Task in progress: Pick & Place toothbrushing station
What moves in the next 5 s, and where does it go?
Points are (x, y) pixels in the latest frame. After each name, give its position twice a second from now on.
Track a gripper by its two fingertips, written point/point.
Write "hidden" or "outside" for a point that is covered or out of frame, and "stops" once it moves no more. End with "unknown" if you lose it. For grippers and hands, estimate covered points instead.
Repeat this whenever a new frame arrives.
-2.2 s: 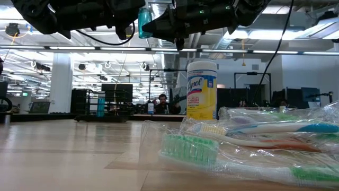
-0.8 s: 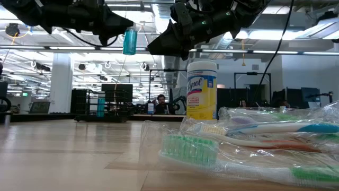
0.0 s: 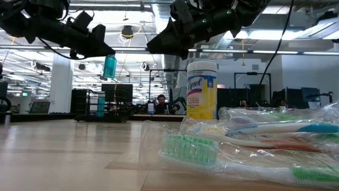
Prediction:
small teal mouthwash bottle: (110, 64) (103, 71) (103, 74) (104, 76) (106, 81) (107, 87) (107, 93) (107, 96) stops
robot's left gripper: (111, 54)/(114, 53) (103, 61)/(105, 60) (101, 62)/(104, 61) (102, 62)/(105, 62) (107, 71)/(110, 71) (108, 78)/(111, 77) (109, 83)/(112, 83) (109, 87)/(112, 87) stops

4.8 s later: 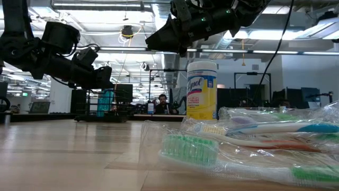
small teal mouthwash bottle: (107, 97) (107, 97) (107, 95) (107, 95) (103, 105) (99, 114) stops
robot's left gripper: (109, 87)/(114, 86) (109, 87)/(114, 86) (111, 85)/(115, 84) (111, 84)/(116, 83) (111, 84)/(116, 84) (112, 84)/(117, 83) (117, 73)/(120, 71) (123, 67)/(124, 64) (123, 63)/(123, 59) stops
robot's right gripper: (146, 42)/(148, 47) (146, 42)/(148, 47) (146, 42)/(148, 47) (146, 42)/(148, 47) (146, 42)/(148, 47) (146, 42)/(148, 47) (150, 49)/(151, 53) (178, 79)/(178, 84) (221, 97)/(220, 103) (242, 102)/(242, 108) (245, 115)/(244, 118)

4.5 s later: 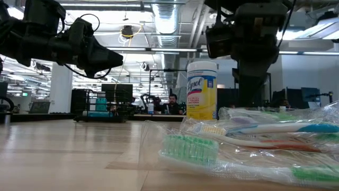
wrapped green toothbrush: (275, 116) (271, 113) (266, 110) (223, 89) (163, 59) (141, 46) (138, 42) (135, 38) (132, 44) (122, 53) (112, 61)
robot's left gripper: (123, 63)/(123, 59) (123, 63)/(123, 59) (123, 63)/(123, 59) (123, 63)/(123, 59) (123, 46)/(121, 39) (121, 33)/(117, 25) (130, 25)/(125, 17) (140, 22)/(136, 15) (138, 23)/(138, 23) (124, 33)/(124, 33) (118, 48)/(118, 47)
robot's right gripper: (242, 102)/(242, 108) (245, 115)/(244, 118) (237, 112)/(237, 112) (189, 62)/(189, 62) (148, 21)/(148, 21) (136, 8)/(136, 8) (134, 5)/(134, 5) (135, 7)/(135, 7) (137, 12)/(137, 12) (142, 21)/(144, 25) (146, 18)/(147, 23)

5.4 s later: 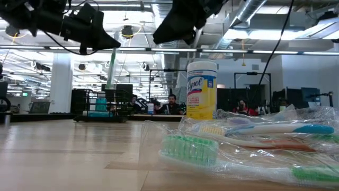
wrapped green toothbrush: (113, 60) (99, 54) (95, 63) (95, 71) (94, 81) (92, 87) (91, 91) stops
robot's left gripper: (119, 46)/(119, 46) (105, 43)/(105, 42) (100, 50)/(101, 50) (101, 59)/(101, 59) (99, 73)/(99, 72) (96, 77)/(98, 76) (93, 79)/(97, 78) (90, 79)/(97, 78) (97, 78)/(102, 77) (104, 82)/(107, 79) (110, 62)/(110, 56)
robot's right gripper: (155, 39)/(155, 43) (156, 40)/(156, 43) (154, 38)/(155, 41) (152, 36)/(153, 39) (152, 36)/(153, 39) (152, 35)/(153, 39) (152, 35)/(153, 39) (157, 43)/(158, 46) (190, 60)/(190, 63) (208, 64)/(208, 67) (258, 80)/(255, 83)

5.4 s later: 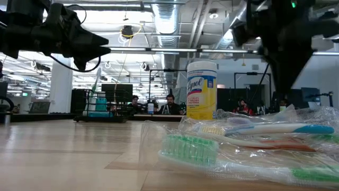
wrapped blue toothbrush: (322, 116) (322, 116) (322, 116) (322, 116) (322, 116) (296, 101) (213, 46) (161, 32) (149, 25) (152, 25) (155, 24)
robot's left gripper: (111, 51)/(109, 43) (111, 50)/(109, 42) (111, 49)/(109, 41) (111, 49)/(109, 41) (111, 49)/(109, 41) (111, 48)/(109, 40) (111, 38)/(109, 29) (120, 31)/(117, 21) (140, 22)/(138, 12) (151, 12)/(148, 2) (149, 7)/(149, 6)
robot's right gripper: (282, 96)/(279, 95) (317, 119)/(317, 117) (324, 123)/(325, 122) (328, 130)/(329, 128) (332, 136)/(332, 136) (290, 104)/(290, 104) (201, 30)/(201, 30) (155, 8)/(155, 8) outside outside outside/(146, 1)

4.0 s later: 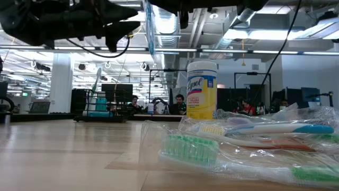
wrapped blue toothbrush: (149, 25) (152, 25) (155, 24) (153, 25) (131, 34) (117, 45) (105, 49) (97, 53) (92, 63) (89, 76) (86, 90)
robot's left gripper: (140, 22)/(138, 12) (151, 12)/(148, 2) (149, 7)/(149, 6) (147, 9)/(147, 9) (126, 28)/(126, 28) (115, 37)/(115, 37) (103, 40)/(103, 40) (96, 45)/(96, 45) (91, 54)/(91, 54) (87, 70)/(87, 70) (85, 84)/(85, 84)
robot's right gripper: outside outside outside/(146, 1) (146, 5)/(147, 7) (146, 3)/(147, 8) (147, 8)/(148, 13) (147, 11)/(148, 16) (147, 10)/(148, 15) (147, 12)/(148, 17) stops

